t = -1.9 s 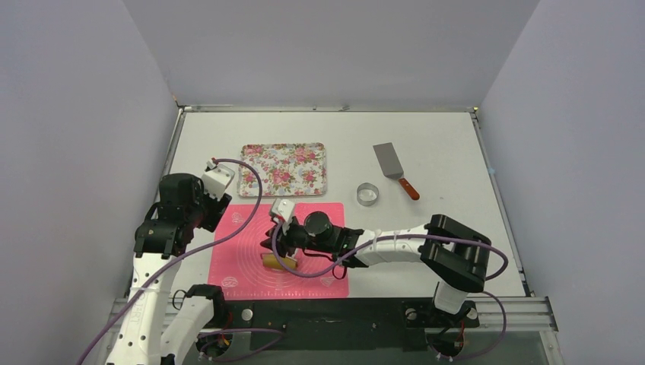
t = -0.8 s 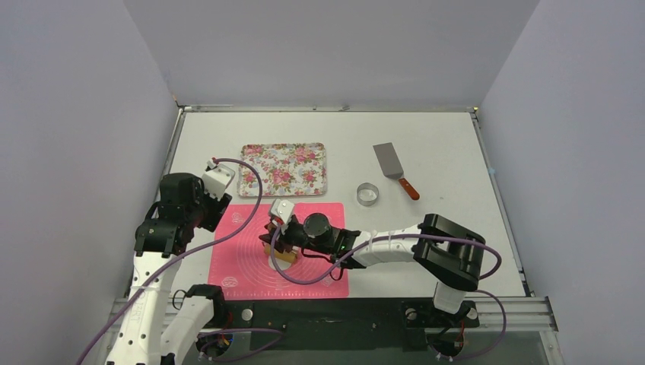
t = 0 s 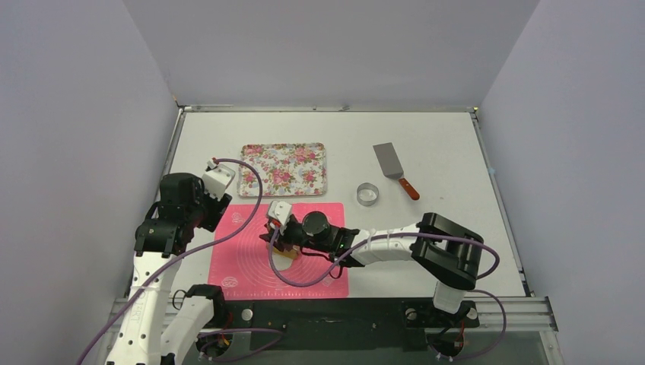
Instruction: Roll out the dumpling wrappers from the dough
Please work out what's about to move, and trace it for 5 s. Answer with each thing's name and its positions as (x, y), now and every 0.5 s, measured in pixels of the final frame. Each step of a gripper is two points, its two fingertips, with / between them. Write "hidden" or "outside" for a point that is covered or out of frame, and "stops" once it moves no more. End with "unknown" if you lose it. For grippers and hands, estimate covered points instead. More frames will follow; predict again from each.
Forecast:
right gripper: (263, 237)/(285, 244) (266, 238)/(286, 244) (268, 240)/(287, 245) (269, 244)/(288, 248) (267, 245)/(288, 248) (270, 248)/(290, 250) (274, 249)/(293, 250) (275, 248)/(293, 250) (275, 247)/(293, 249) (275, 246)/(293, 248) (266, 242)/(284, 244)

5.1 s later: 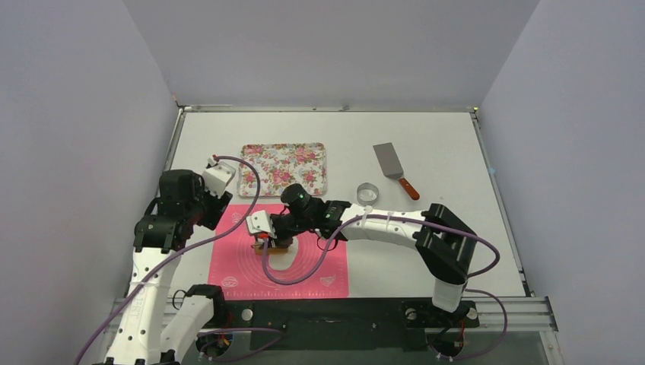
wooden dough roller: (271, 246) (278, 259) (281, 264) (281, 264) (280, 263) (281, 258) (283, 256) (288, 255) (286, 249) (275, 248) (281, 255)
left gripper: (213, 229)/(231, 197) (213, 230)/(231, 197) (213, 231)/(231, 198) (213, 231)/(231, 198) (213, 231)/(231, 199) (213, 231)/(232, 198) (217, 225)/(234, 194) (223, 216)/(237, 185) (232, 211)/(244, 178) (241, 213)/(253, 181) (244, 209)/(255, 175)
right gripper: (263, 241)/(281, 243) (271, 259)/(287, 262) (274, 267)/(289, 268) (275, 268)/(289, 267) (275, 267)/(289, 265) (274, 260)/(289, 261) (274, 256)/(288, 260) (279, 248)/(293, 255) (282, 234)/(294, 249) (279, 236)/(283, 256) (289, 249)/(289, 267)

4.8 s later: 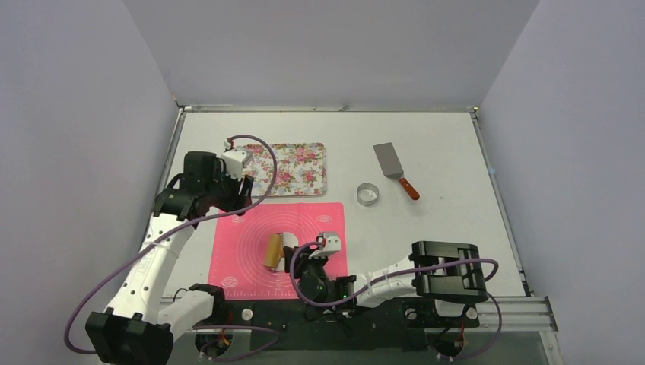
wooden dough roller: (278, 253) (287, 257) (280, 258) (286, 262) (292, 264) (295, 261) (290, 253) (284, 252) (282, 252) (282, 252) hidden
left gripper: (242, 214)/(253, 180) (247, 199)/(258, 165) (249, 198)/(259, 165) (235, 218)/(247, 184) (229, 229)/(242, 195) (234, 221)/(246, 188) (237, 218)/(247, 185) (234, 230)/(246, 198) (234, 236)/(247, 204) stops
right gripper: (286, 248)/(286, 266) (295, 252)/(293, 269) (286, 252)/(284, 270) (292, 258)/(290, 275) (298, 261)/(295, 278) (303, 254)/(298, 272) (299, 242)/(294, 262) (292, 240)/(286, 261) (289, 239)/(283, 260) (289, 239)/(283, 260) (287, 234)/(283, 255)

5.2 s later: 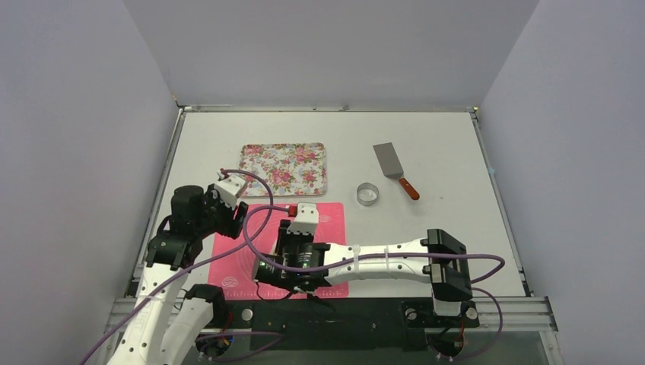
left gripper: (236, 239)/(248, 207) (235, 236)/(246, 204) (234, 237)/(245, 205) (234, 237)/(245, 205) (233, 236)/(244, 205) (232, 237)/(244, 205) (232, 237)/(244, 206) (232, 237)/(244, 205) (233, 236)/(243, 205) (232, 235)/(242, 204) (229, 230)/(235, 199)
right gripper: (285, 228)/(282, 250) (287, 233)/(284, 255) (294, 231)/(290, 253) (288, 224)/(285, 246) (284, 224)/(281, 246) (286, 226)/(283, 248) (287, 227)/(285, 250) (289, 225)/(288, 247) (291, 222)/(291, 244) (292, 218)/(294, 240) (294, 209)/(299, 230)

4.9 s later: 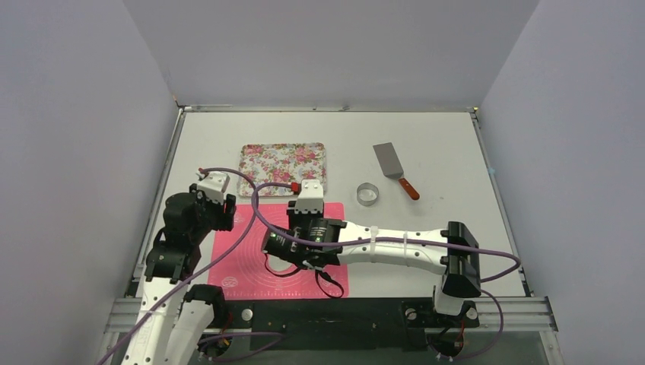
wooden dough roller: hidden hidden (328, 250) (318, 240) (306, 235) (289, 233) (283, 238) (280, 244) (275, 262) (294, 232) (305, 205)
left gripper: (229, 230)/(235, 199) (230, 232)/(233, 200) (229, 237)/(236, 209) (231, 229)/(241, 202) (250, 212)/(263, 191) (242, 211)/(249, 183) (228, 221)/(233, 196) (226, 230)/(229, 207) (227, 233)/(231, 210) (247, 224)/(254, 206) (277, 210)/(286, 200)
right gripper: (293, 210)/(297, 231) (299, 207)/(307, 227) (315, 230)/(330, 242) (316, 224)/(331, 238) (304, 217)/(318, 228) (283, 215)/(297, 225) (273, 223)/(289, 232) (264, 229)/(284, 238) (265, 244)/(285, 254) (291, 211)/(309, 225) (310, 182)/(324, 203)

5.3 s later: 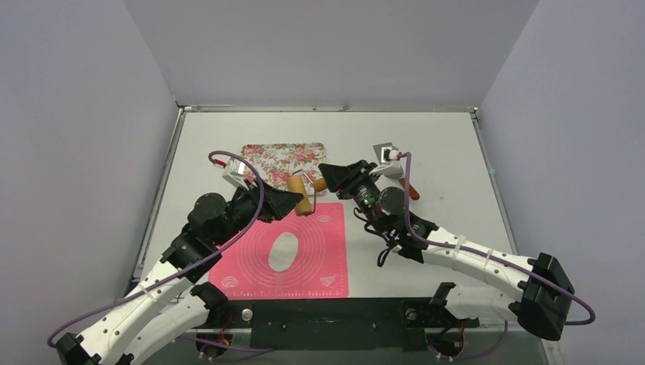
wooden dough roller: (310, 191) (314, 192) (308, 195) (306, 198) (309, 203) (310, 206) (310, 207) (310, 212) (309, 214) (305, 212) (301, 211)
left gripper: (293, 202)/(303, 197) (293, 203)/(304, 197) (288, 205)/(299, 199) (286, 207)/(298, 201) (292, 210)/(303, 204) (296, 212)/(306, 206) (296, 212)/(306, 207) (297, 216)/(307, 210) (297, 217)/(306, 212) (292, 216)/(301, 210) (288, 215)/(297, 209)
right gripper: (319, 166)/(333, 191) (324, 173)/(342, 201) (324, 191)/(347, 216) (324, 204)/(348, 220) (323, 209)/(342, 207) (322, 213)/(340, 199) (321, 217)/(342, 202) (322, 221)/(340, 207) (322, 223)/(337, 209) (317, 217)/(330, 206) (313, 213)/(326, 205)

